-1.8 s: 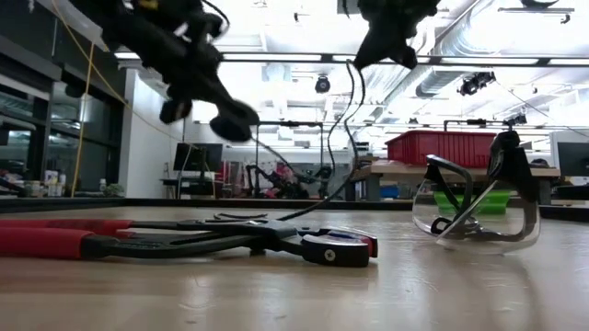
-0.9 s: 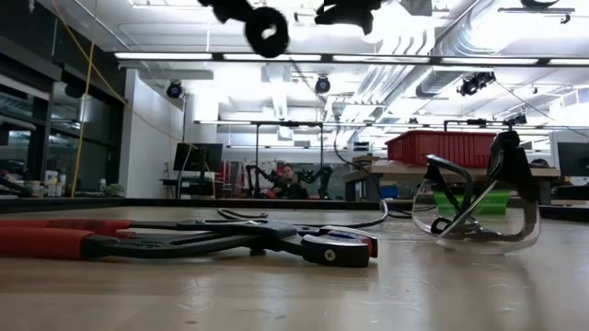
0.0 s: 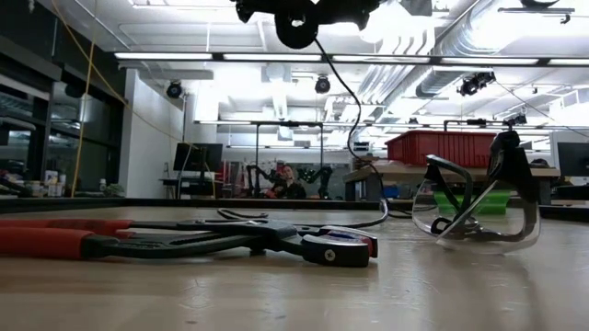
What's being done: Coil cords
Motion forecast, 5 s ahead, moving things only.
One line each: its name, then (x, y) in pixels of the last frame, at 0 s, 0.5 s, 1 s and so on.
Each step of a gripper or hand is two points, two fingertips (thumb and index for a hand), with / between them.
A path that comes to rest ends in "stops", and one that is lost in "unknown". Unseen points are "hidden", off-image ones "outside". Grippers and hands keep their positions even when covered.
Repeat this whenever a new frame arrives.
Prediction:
black cord: (352, 153) (360, 149) (364, 147) (371, 139) (375, 133) (374, 131) (372, 132) (362, 140) (352, 141) (342, 142) (325, 145)
black round spool: (297, 24) (301, 18) (301, 13) (302, 5) (287, 2) (282, 1) hidden hidden hidden hidden hidden
robot's left gripper: (290, 13)/(290, 13) (293, 5)/(293, 5) (292, 2)/(292, 0) (252, 0)/outside outside outside outside outside outside stops
robot's right gripper: (312, 17)/(313, 25) (312, 14)/(312, 20) (312, 14)/(312, 14) (312, 4)/(312, 4) outside outside outside outside outside outside outside

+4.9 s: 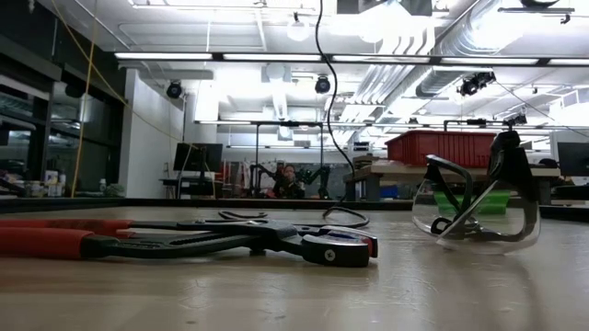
black cord: (334, 143) (290, 153) (248, 154) (252, 154) (255, 153) (259, 153) (267, 153) (274, 152) (276, 152) (272, 150) (266, 152)
hand on the left: outside (574, 137)/(571, 142) (513, 146)/(508, 150) (519, 143)/(515, 148) (525, 140)/(522, 145) (526, 137)/(525, 142) (524, 136)/(522, 141) (523, 136)/(521, 142) (522, 139)/(519, 145) (522, 144)/(518, 149) outside
hand on the right: outside outside outside outside (537, 137)/(535, 142) (530, 134)/(528, 138) (524, 135)/(521, 140) (525, 136)/(522, 141) (528, 133)/(526, 138) (532, 132)/(529, 138) (536, 131)/(532, 136)

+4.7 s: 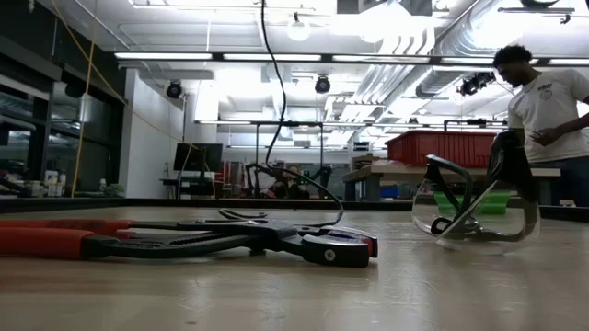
black cord: (271, 150) (264, 152) (284, 139) (286, 138) (284, 142) (273, 148) (262, 155) (271, 151) (286, 142) (297, 136) (299, 134)
hand on the left: (522, 145)/(518, 151) outside outside outside outside outside (512, 120)/(506, 120) (516, 121)/(511, 122) (522, 123)/(517, 125) (526, 125)/(521, 128) (523, 128)/(519, 131)
hand on the right: (534, 132)/(530, 138) (537, 131)/(533, 134) (552, 127)/(547, 131) (560, 126)/(555, 130) (556, 128)/(551, 132) (539, 126)/(534, 130) (521, 124)/(517, 127) (520, 122)/(516, 125) (524, 120)/(521, 123) (526, 120)/(523, 123) (523, 123)/(520, 127)

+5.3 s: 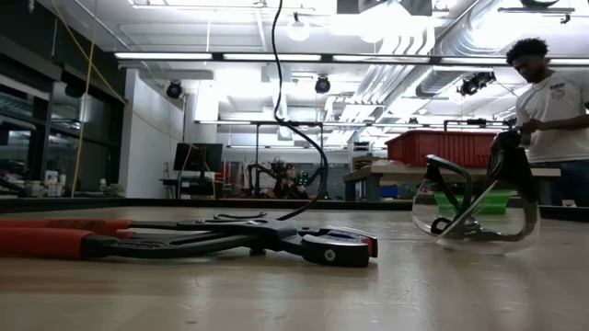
black cord: (300, 133) (298, 126) (287, 111) (262, 111) (199, 121) (173, 128) (181, 134) (191, 139) (189, 136) (170, 127) (267, 133)
hand on the left: (522, 130)/(518, 132) (521, 125)/(516, 126) (515, 121)/(510, 122) (516, 126)/(511, 128) (519, 130)/(514, 132) outside outside outside outside outside (526, 138)/(522, 142)

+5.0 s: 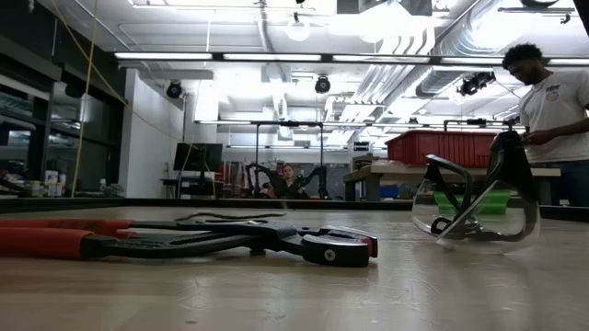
black cord: (274, 133) (255, 136) (246, 137) (266, 139) (261, 138) (240, 137) (228, 136) (230, 137) (232, 138) (233, 139) (239, 141)
hand on the left: (526, 138)/(522, 142) outside outside outside outside outside outside outside (549, 134)/(553, 138) outside outside
hand on the right: (526, 135)/(522, 140) (536, 129)/(528, 137) (544, 128)/(537, 136) (546, 132)/(538, 139) (545, 134)/(538, 140) (547, 135)/(539, 141) (549, 134)/(542, 140) (551, 133)/(545, 138) (553, 133)/(547, 137) outside outside

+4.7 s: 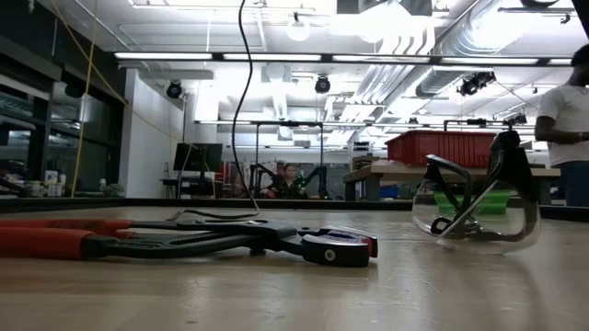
black cord: (234, 140) (243, 143) (250, 143) (259, 143) (266, 143) (287, 143) (315, 143) (308, 142) stops

